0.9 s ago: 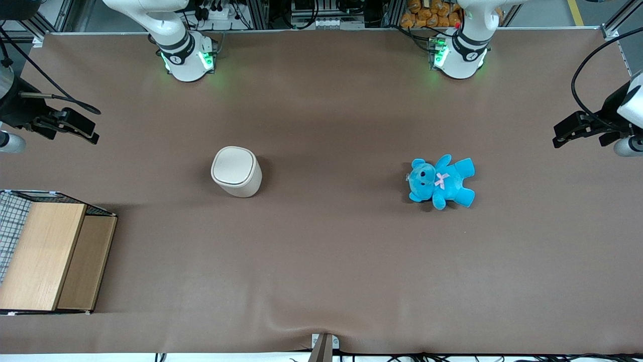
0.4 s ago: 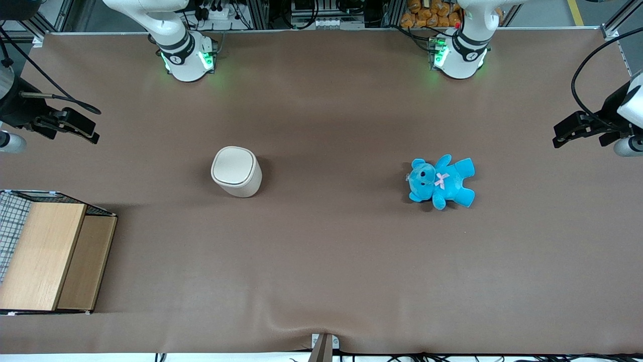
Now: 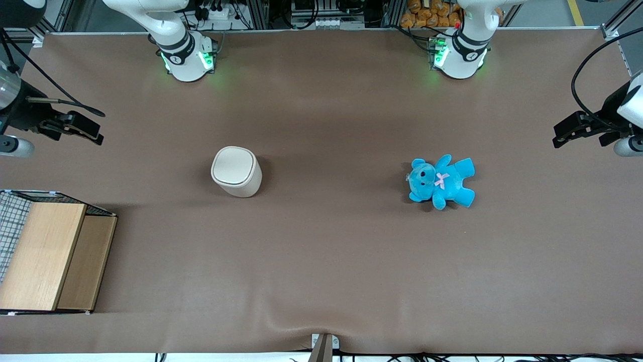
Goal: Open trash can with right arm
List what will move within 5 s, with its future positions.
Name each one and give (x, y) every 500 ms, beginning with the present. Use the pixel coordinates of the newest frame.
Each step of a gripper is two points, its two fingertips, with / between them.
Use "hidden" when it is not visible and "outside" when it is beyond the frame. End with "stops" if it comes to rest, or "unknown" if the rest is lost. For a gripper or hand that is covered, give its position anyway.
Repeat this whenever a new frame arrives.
gripper: (62, 137)/(101, 141) (89, 144)/(125, 147) (134, 152)/(160, 156) (170, 155)/(179, 157) (193, 162)/(193, 163) (202, 164)/(203, 164) (212, 163)/(212, 163) (215, 164)/(216, 164) (216, 165)/(217, 165) (216, 163)/(216, 163) (208, 155)/(210, 155)

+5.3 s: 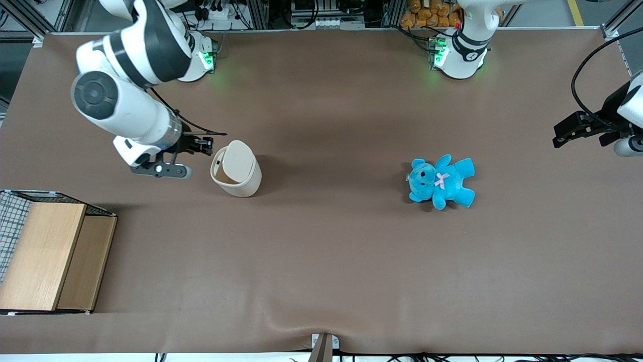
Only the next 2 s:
gripper: (195, 151)/(210, 152) (156, 151)/(189, 156) (97, 150)/(131, 156) (68, 123)/(105, 126) (60, 121)/(98, 125)

